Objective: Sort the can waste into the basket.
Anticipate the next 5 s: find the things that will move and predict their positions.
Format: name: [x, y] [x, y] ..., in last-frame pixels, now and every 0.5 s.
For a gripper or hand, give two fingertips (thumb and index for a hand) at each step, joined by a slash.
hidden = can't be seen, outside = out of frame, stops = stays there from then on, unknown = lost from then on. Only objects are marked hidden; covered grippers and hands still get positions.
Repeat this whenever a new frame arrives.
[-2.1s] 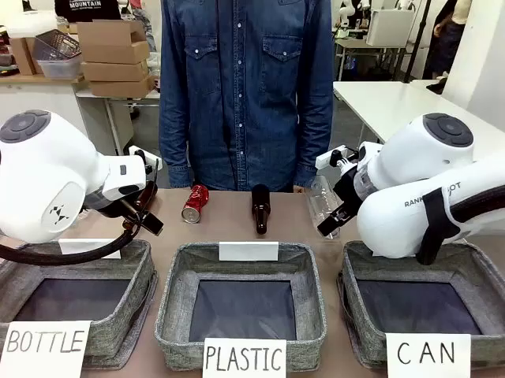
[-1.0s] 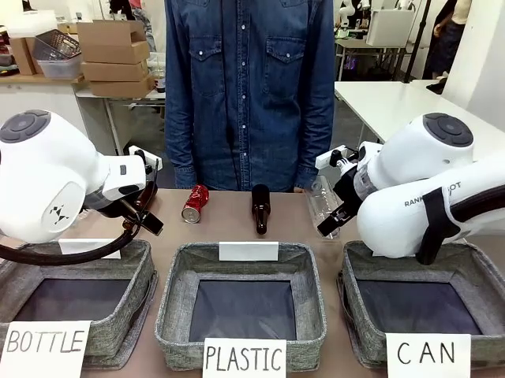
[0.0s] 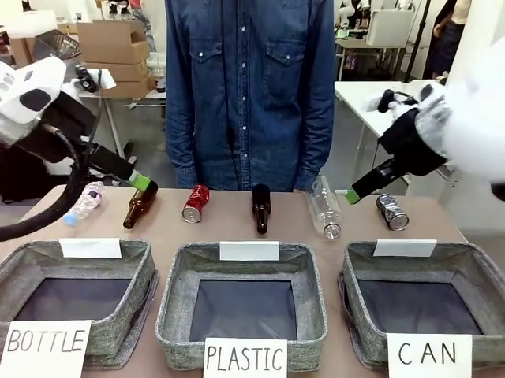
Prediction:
brown glass bottle: [140, 204] [140, 204] [140, 204] [140, 204] [139, 204] [184, 170] [178, 150] [171, 130] [109, 224] [80, 293] [75, 296]
hand on the left: outside outside outside [183, 195]/[173, 204] [151, 206]/[136, 209] [194, 160]/[174, 174] [193, 147]/[169, 163] [192, 134]/[165, 152] [124, 205]/[101, 228] [100, 273]/[96, 297] [139, 202]/[130, 219]
robot's left gripper: [141, 184]/[119, 174] [84, 170]/[103, 186] [10, 139]/[36, 171] [25, 143]/[54, 175] [29, 145]/[56, 177] [40, 134]/[50, 168] outside [10, 136]/[15, 172] outside outside outside
robot's right gripper: [376, 183]/[349, 197] [395, 195]/[389, 174] [445, 178]/[452, 136] [436, 184]/[441, 142] [440, 184]/[445, 142] stops

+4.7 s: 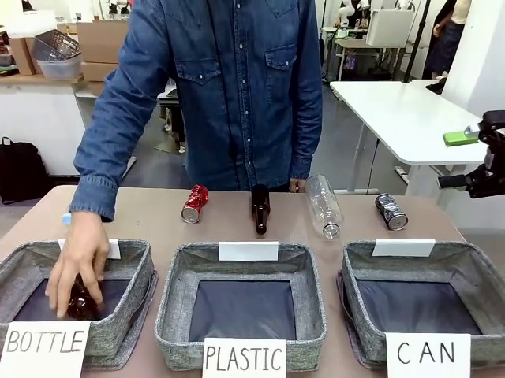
crushed red can: [195, 203] [195, 203] [195, 203] [195, 203] [195, 203] [195, 203] [193, 203] [177, 193] [115, 172] [34, 164] [2, 168]
large clear plastic bottle: [324, 207] [324, 207] [324, 207] [324, 207] [324, 207] [324, 207] [322, 204] [292, 152] [247, 67] [234, 102] [221, 227]
hand on the left: [102, 278]/[100, 303] [164, 151]/[150, 163] [190, 191]/[183, 202] [189, 191]/[181, 202] [188, 191]/[180, 202] outside outside outside [199, 191]/[193, 202] [197, 191]/[191, 202] [194, 189]/[188, 201]
hand on the right: [292, 190]/[297, 198] [286, 192]/[292, 204] [280, 191]/[286, 202] [280, 191]/[286, 202] [279, 186]/[283, 197] [293, 174]/[302, 182] [305, 177]/[327, 187] [291, 143]/[289, 157] [271, 68]/[227, 84] [252, 96]/[230, 116] [222, 205]/[244, 233]
robot's left gripper: outside outside [100, 144]/[74, 165] [177, 182]/[146, 190] [207, 201]/[178, 203] [208, 208]/[180, 206] [204, 212]/[185, 210] [197, 212]/[190, 211] [139, 182]/[139, 182] [49, 193]/[49, 193] [2, 231]/[2, 231]

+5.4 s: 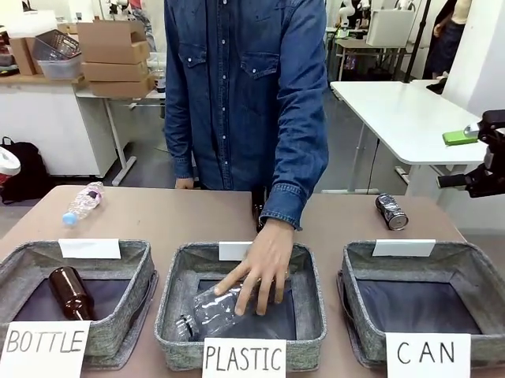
brown glass bottle: [261, 208] [261, 208] [261, 208] [261, 208] [261, 208] [261, 208] [261, 208] [260, 196] [251, 133] [241, 73] [237, 61]
crushed red can: [2, 167] [111, 170] [220, 174] [322, 194] [400, 236] [420, 256] [422, 269] [444, 319] [439, 317] stops
hand on the left: [193, 187]/[187, 199] [189, 189]/[184, 201] [186, 191]/[180, 202] [184, 192]/[178, 203] [184, 192]/[177, 203] [189, 192]/[183, 203] [199, 191]/[193, 202] [199, 192]/[192, 203] [197, 193]/[190, 203] [197, 174]/[193, 186] [209, 91]/[219, 111]
hand on the right: [216, 292]/[239, 313] outside outside outside [275, 191]/[280, 202] [273, 188]/[278, 199] [262, 184]/[266, 193] [248, 193]/[258, 202] [248, 119]/[243, 142] [257, 66]/[225, 69] [255, 69]/[227, 76]
robot's left gripper: [2, 225]/[2, 225] [5, 226]/[5, 226] [172, 218]/[172, 218] [335, 209]/[335, 209] [401, 264]/[401, 264] [422, 288]/[411, 266] [425, 286]/[409, 252] [425, 286]/[408, 248] [404, 264]/[385, 228] [299, 216]/[282, 186] [93, 196]/[86, 193]
robot's right gripper: [438, 182]/[444, 140] [438, 183]/[444, 140] outside outside outside outside outside outside outside outside outside

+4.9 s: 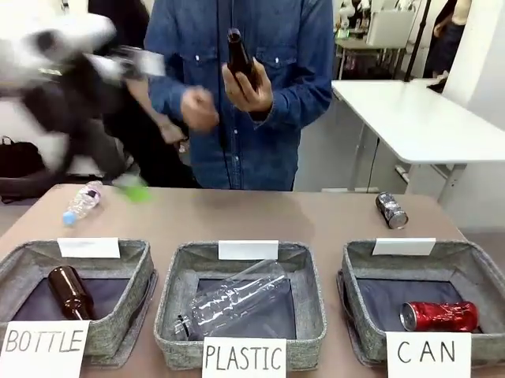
brown glass bottle: [241, 65] [220, 45] [181, 62] [122, 205] [102, 285] stops
small plastic bottle with blue cap: [84, 203] [84, 203] [84, 203] [84, 203] [84, 203] [84, 203] [84, 203] [84, 203] [84, 203] [84, 203] [101, 201]
hand on the left: [208, 98]/[216, 118] [213, 64]/[228, 85] [194, 65]/[201, 92] [139, 198]/[116, 222] [119, 272]/[88, 289] [145, 244]/[124, 257] [193, 189]/[184, 197] [186, 190]/[180, 202] [176, 191]/[167, 202] [130, 199]/[110, 202] [117, 199]/[90, 200]
hand on the right: [256, 61]/[225, 67] [251, 103]/[235, 113] [272, 159]/[270, 171] [291, 189]/[296, 199] [288, 189]/[293, 198] [284, 190]/[290, 199] [278, 191]/[283, 202] [274, 191]/[280, 202] [275, 191]/[281, 202] [283, 192]/[288, 203] [289, 193]/[293, 204]
robot's left gripper: [144, 201]/[135, 190] outside outside outside outside outside stops
robot's right gripper: outside [466, 170]/[466, 127] [481, 176]/[480, 134] [481, 177]/[480, 135] [481, 177]/[480, 135] [481, 177]/[480, 135] [481, 177]/[480, 135] [474, 184]/[456, 159] [468, 179]/[435, 176] [442, 182]/[409, 179] [410, 193]/[379, 191]

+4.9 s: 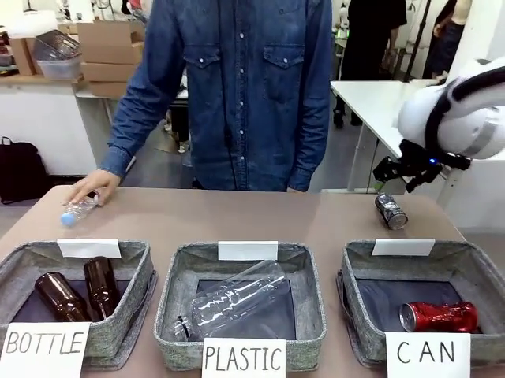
crushed red can: [439, 317] [439, 317] [439, 317] [439, 317] [439, 317] [439, 317] [439, 317] [439, 318] [442, 322] [446, 325] [447, 328]
small plastic bottle with blue cap: [83, 205] [171, 166] [238, 74] [242, 100] [263, 239] [266, 307] [277, 312] stops
crushed black and silver can: [391, 212] [391, 212] [391, 212] [392, 212] [395, 211] [406, 201] [445, 191] [485, 242] [473, 255] [460, 267] [451, 279]
hand on the left: [100, 204]/[73, 203] [180, 161]/[164, 170] [222, 72]/[254, 82] [227, 95]/[255, 108] [265, 210]/[255, 253] [286, 280]/[252, 314] [290, 264]/[274, 291] [247, 174]/[247, 186] [224, 180]/[222, 192] [202, 186]/[197, 199] [190, 190]/[183, 202]
hand on the right: [288, 193]/[293, 204] [290, 194]/[295, 205] [290, 194]/[295, 205] [291, 194]/[296, 204] [297, 191]/[301, 202] [300, 190]/[305, 198] [300, 190]/[305, 199] [291, 192]/[297, 203] [284, 191]/[290, 202] [277, 190]/[283, 201] [274, 190]/[280, 201]
robot's left gripper: outside outside outside outside [1, 172]/[1, 212] outside stops
robot's right gripper: [408, 192]/[378, 189] [414, 204]/[383, 203] [409, 212]/[381, 213] [401, 216]/[382, 216] [398, 215]/[386, 215] [403, 203]/[391, 204] [440, 191]/[430, 193] [488, 251]/[494, 261] [481, 253]/[498, 266] [473, 240]/outside [470, 236]/outside

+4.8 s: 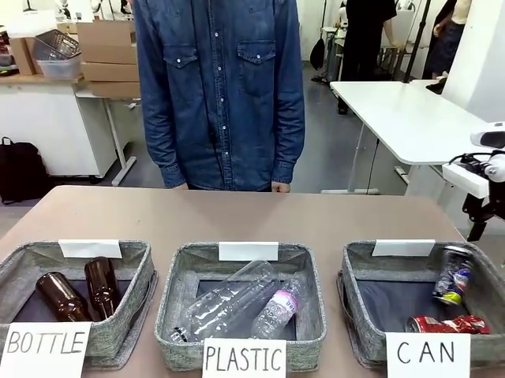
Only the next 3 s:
crushed black and silver can: [453, 275] [447, 285] [441, 294] stops
hand on the left: [188, 190]/[181, 202] [193, 190]/[187, 202] [198, 191]/[192, 202] stops
robot's right gripper: [475, 242]/outside [462, 229]/[503, 259] [450, 203]/[492, 217] [438, 163]/[459, 136] [353, 161]/[342, 126] [369, 158]/[365, 120] [368, 159]/[363, 121]

